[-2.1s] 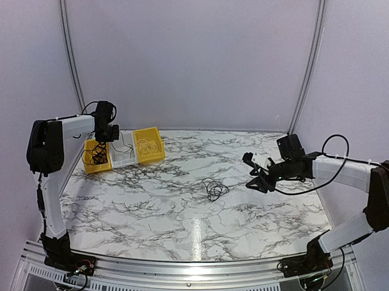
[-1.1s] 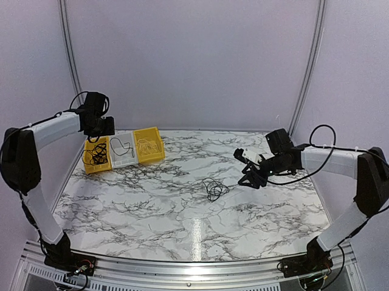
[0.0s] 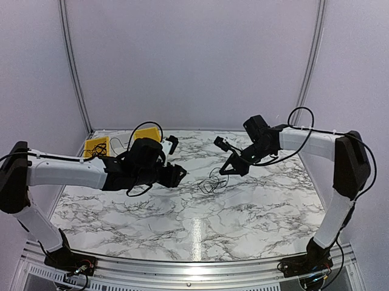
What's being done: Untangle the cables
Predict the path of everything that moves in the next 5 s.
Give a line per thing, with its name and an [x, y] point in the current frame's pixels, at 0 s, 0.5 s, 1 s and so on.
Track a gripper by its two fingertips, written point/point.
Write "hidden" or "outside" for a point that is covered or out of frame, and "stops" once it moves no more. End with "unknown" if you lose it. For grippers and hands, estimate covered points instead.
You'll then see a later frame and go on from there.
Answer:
long thin black cable: [213, 183] [217, 186] [228, 174] [233, 166] [228, 167] [248, 157] [243, 160] [237, 173] [240, 173] [255, 148] [264, 137]
robot's left gripper: [172, 168]/[186, 173] [204, 167]/[217, 173] [223, 154]/[234, 156] [220, 163]/[228, 165] [215, 162]/[224, 165] [216, 166]/[223, 167] [188, 171]/[200, 172] [198, 173]/[212, 182] [238, 178]/[249, 189] [247, 194]/[249, 196] [234, 202]/[234, 203]
robot's right gripper: [220, 174]/[220, 173] [220, 173]/[220, 173] [233, 157]/[233, 157] [228, 153]/[228, 153] [226, 153]/[226, 153] [263, 87]/[263, 87] [251, 109]/[251, 109] [244, 125]/[244, 125] [241, 127]/[241, 127] [270, 60]/[270, 60] [283, 45]/[283, 45]

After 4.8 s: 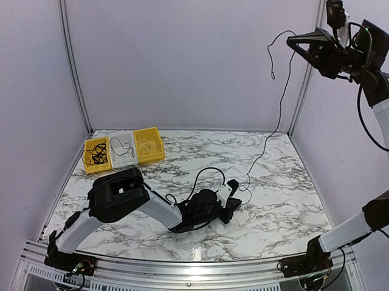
long thin black cable: [266, 132] [259, 146] [254, 158] [253, 167] [252, 171] [251, 171] [248, 171] [227, 164] [192, 151] [145, 126] [130, 109]
robot's left gripper: [238, 202]/[239, 203] [219, 207]/[219, 207] [192, 204]/[197, 208] [219, 187]/[230, 194] [239, 193]/[249, 198] [244, 197]/[246, 198] [238, 201]/[238, 201] [204, 184]/[204, 184] [153, 136]/[153, 136] [132, 99]/[132, 99] [118, 62]/[118, 62]
robot's right gripper: [288, 41]/[288, 41] [293, 33]/[293, 33] [258, 112]/[258, 111] [259, 131]/[259, 131] [259, 135]/[259, 135] [259, 137]/[259, 137] [260, 132]/[260, 132] [259, 131]/[259, 131] [235, 160]/[237, 156] [235, 174]/[238, 168] [236, 176]/[238, 170]

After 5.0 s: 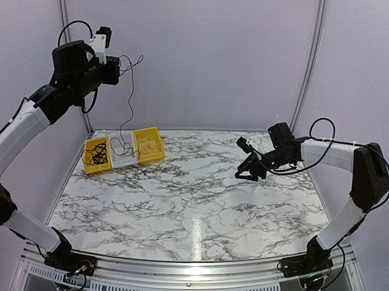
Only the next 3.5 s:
long thin black cable: [129, 108] [119, 113] [122, 127] [123, 140] [123, 144] stops
robot's left gripper: [117, 60]/[117, 60] [109, 61]/[109, 61] [119, 92]/[119, 92] [120, 117]/[120, 117] [118, 132]/[118, 132] [120, 145]/[120, 145] [108, 132]/[120, 132] [91, 115]/[112, 110]
robot's right gripper: [236, 176]/[238, 170] [236, 177]/[238, 171] [236, 178]/[238, 171] [236, 182]/[238, 176] [236, 183]/[238, 177] [237, 184]/[239, 178] [237, 184]/[239, 178] [265, 131]/[278, 123]

